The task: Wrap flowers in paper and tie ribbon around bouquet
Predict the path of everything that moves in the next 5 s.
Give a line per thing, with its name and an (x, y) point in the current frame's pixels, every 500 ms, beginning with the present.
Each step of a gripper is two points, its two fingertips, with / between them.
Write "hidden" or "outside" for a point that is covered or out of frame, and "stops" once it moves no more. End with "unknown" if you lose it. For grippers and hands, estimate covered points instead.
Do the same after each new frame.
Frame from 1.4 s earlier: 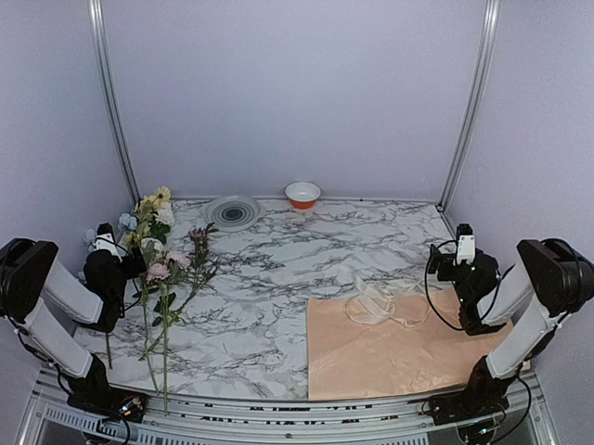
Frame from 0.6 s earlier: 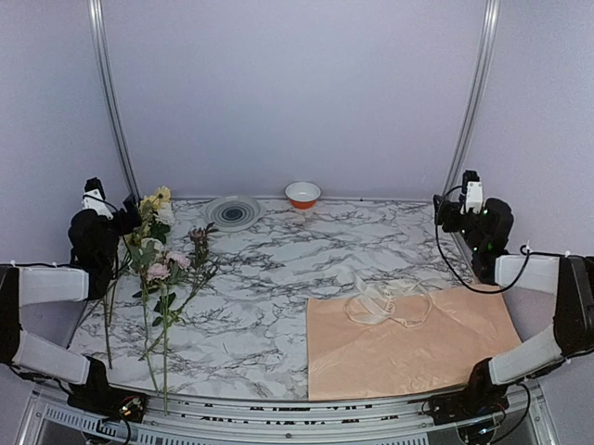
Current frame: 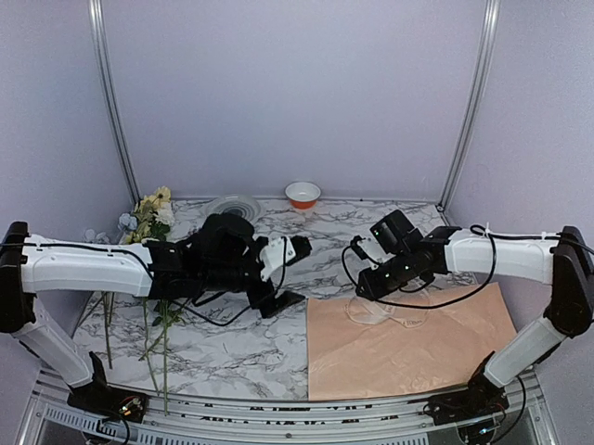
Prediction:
cream ribbon: (384, 302) (387, 292) (391, 282) (393, 266) (398, 257) stops
peach and beige wrapping paper: (407, 342) (409, 341) (412, 339) (414, 338) (414, 338) (414, 338) (414, 340) (412, 341) (387, 312) (362, 274) (351, 249)
robot's left gripper: (285, 258)/(302, 296) (301, 321)/(305, 359) (307, 348)/(307, 386) (306, 347)/(306, 384) (294, 281)/(309, 318) (251, 231)/(281, 254) (251, 231)/(281, 253) (250, 230)/(280, 253) (248, 225)/(274, 253) (270, 240)/(288, 275) (287, 276)/(287, 276)
robot's right gripper: (358, 292)/(366, 289) (377, 315)/(382, 313) (377, 280)/(382, 279) (386, 233)/(391, 233) (368, 219)/(399, 212) (307, 303)/(331, 287) (304, 300)/(320, 290) (311, 298)/(311, 298) (290, 227)/(290, 227) (285, 217)/(285, 217) (299, 209)/(305, 205)

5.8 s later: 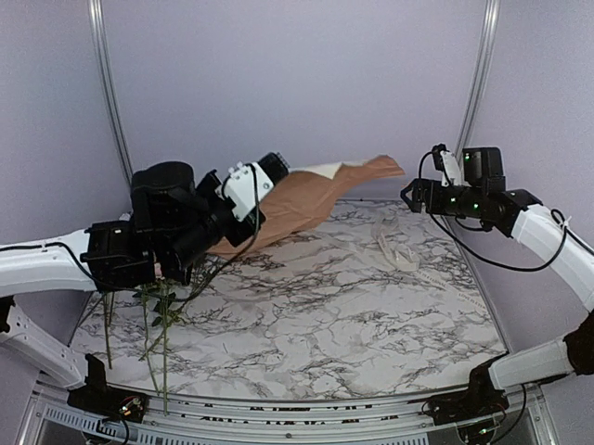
peach and beige wrapping paper: (292, 203) (310, 270) (318, 297) (320, 308) (319, 317) (325, 316) stops
white flower with bent stem: (147, 286) (147, 286) (147, 286) (147, 286) (147, 286) (147, 286) (147, 286) (147, 286) (129, 252) (124, 198) (183, 159)
robot's left gripper: (263, 182)/(263, 182) (322, 353)/(322, 353) (322, 387)/(322, 387) (307, 353)/(293, 398) (230, 286)/(244, 298) (233, 284)/(247, 294) (209, 234)/(233, 241) (138, 292)/(149, 289) (145, 306)/(146, 305) (117, 222)/(118, 221) (212, 202)/(213, 202)
robot's right gripper: (402, 194)/(432, 197) (427, 208)/(461, 212) (442, 190)/(472, 193) (354, 268)/(369, 263) (363, 286)/(377, 281) (380, 299)/(396, 295) (379, 272)/(394, 269) (372, 258)/(388, 256) (372, 268)/(388, 264) (371, 263)/(388, 259) (305, 230)/(316, 221)

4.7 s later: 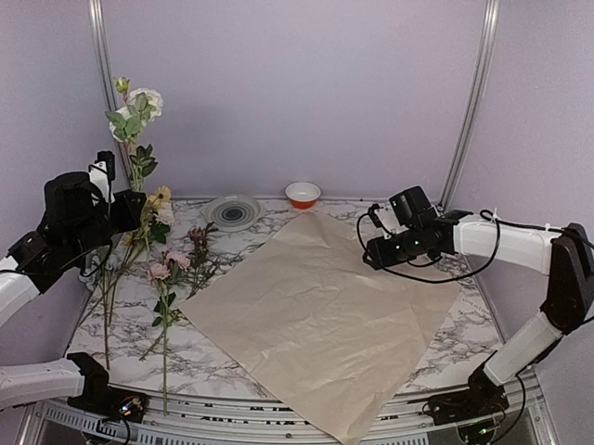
white flower with bent stem: (135, 158) (225, 161) (290, 180) (322, 219) (317, 250) (304, 259) stops
light pink flower stem: (167, 304) (167, 304) (167, 304) (167, 304) (167, 304) (167, 304) (166, 304) (167, 294) (176, 238) (186, 189) (216, 187)
robot's left gripper: (145, 198)/(146, 197) (254, 225)/(255, 226) (271, 229)/(273, 231) (236, 231)/(259, 236) (212, 270)/(235, 271) (171, 270)/(196, 266) (152, 303)/(168, 298) (160, 286)/(161, 285) (145, 185)/(146, 184) (190, 184)/(191, 184) (185, 199)/(203, 188)
robot's right gripper: (362, 259)/(378, 255) (274, 195)/(279, 181) (251, 203)/(251, 203) (317, 234)/(317, 235) (310, 255)/(314, 257) (321, 251)/(337, 251) (311, 248)/(327, 244) (316, 257)/(333, 252) (241, 264)/(255, 246) (194, 262)/(201, 248) (218, 245)/(218, 245)

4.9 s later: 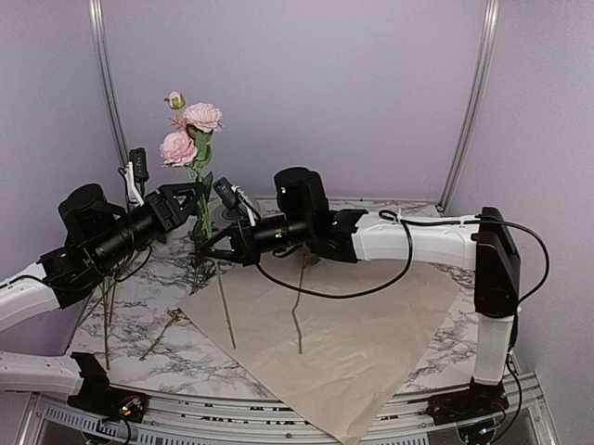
light pink flower stem: (200, 182) (326, 220) (324, 250) (323, 262) stops
dusky pink rose stem: (193, 276) (193, 276) (193, 276) (176, 253) (147, 214) (169, 174) (206, 154) (241, 178) (290, 224) (323, 257) (323, 258)
robot's left gripper: (192, 193)/(202, 186) (162, 254)/(190, 248) (172, 277)/(198, 275) (191, 268)/(202, 266) (165, 229)/(166, 229) (175, 161)/(175, 161) (208, 143)/(208, 143) (200, 154)/(209, 147) (159, 199)/(196, 194) (134, 230)/(166, 225) (116, 246)/(127, 243)
robot's right gripper: (204, 250)/(204, 249) (319, 256)/(320, 256) (319, 273)/(329, 276) (328, 259)/(341, 260) (328, 254)/(342, 254) (243, 263)/(257, 246) (205, 240)/(216, 224) (217, 227)/(218, 226) (312, 257)/(313, 258) (329, 271)/(341, 273) (337, 257)/(351, 256)

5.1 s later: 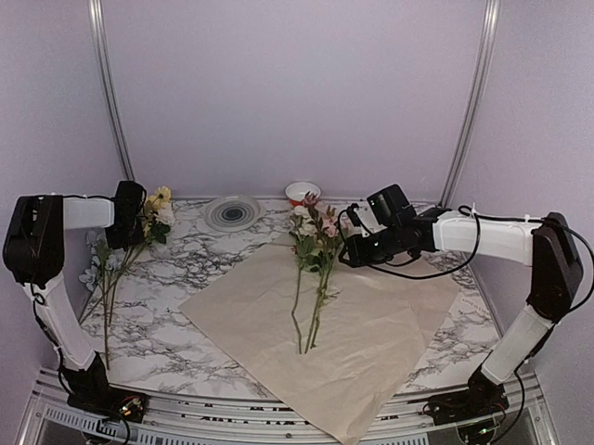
yellow flower stem: (137, 235) (136, 235) (131, 232) (154, 141) (237, 112) (283, 129) (318, 198) (340, 245) (343, 251) stops
white flower with straight stem: (149, 244) (149, 244) (151, 242) (151, 242) (151, 242) (151, 242) (151, 242) (151, 242) (151, 242) (149, 243) (154, 155)
pale blue flower stem: (106, 265) (106, 265) (105, 268) (105, 268) (105, 268) (105, 268) (105, 268) (105, 268) (105, 268) (115, 279) (116, 280)
robot's left gripper: (118, 242)/(129, 239) (120, 249)/(129, 248) (127, 252)/(127, 252) (150, 179)/(150, 179) (257, 154)/(257, 154) (258, 161)/(275, 158) (175, 213)/(207, 207) (137, 256)/(163, 251) (134, 246)/(158, 243) (150, 244)/(150, 244) (159, 155)/(160, 155)
robot's right gripper: (339, 259)/(352, 257) (340, 266)/(353, 264) (341, 270)/(354, 267) (335, 254)/(348, 251) (257, 220)/(271, 204) (275, 196)/(275, 196) (326, 268)/(327, 269) (336, 280)/(347, 283) (341, 274)/(355, 276) (345, 268)/(359, 270) (334, 255)/(348, 254)

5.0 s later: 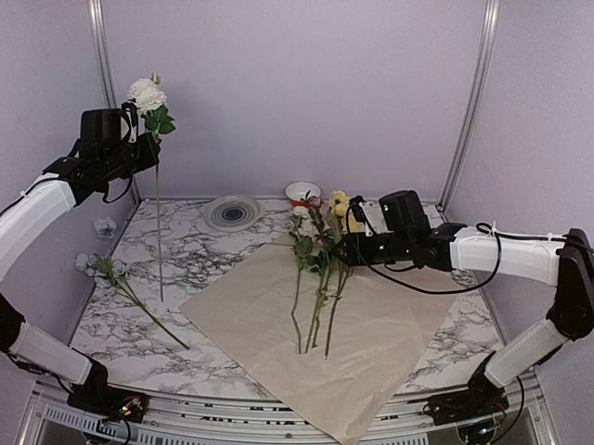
white flower with straight stem: (154, 148) (195, 143) (236, 138) (287, 190) (315, 242) (317, 251) stops
pale blue flower stem: (116, 280) (116, 280) (116, 280) (116, 280) (116, 280) (116, 280) (116, 280) (122, 277) (122, 198) (210, 164) (252, 160)
robot's left gripper: (156, 151)/(157, 150) (213, 160)/(214, 160) (254, 152)/(255, 152) (198, 190)/(234, 178) (162, 224)/(197, 211) (118, 290)/(145, 268) (117, 305)/(140, 287) (135, 288)/(135, 287) (127, 217)/(128, 217) (223, 198)/(223, 198) (264, 199)/(267, 199)
robot's right gripper: (331, 252)/(345, 251) (267, 247)/(282, 233) (239, 225)/(241, 223) (302, 245)/(303, 245) (311, 273)/(320, 275) (317, 261)/(328, 261) (318, 265)/(330, 263) (321, 258)/(333, 257) (319, 253)/(330, 251) (248, 237)/(261, 221) (249, 232)/(249, 232)

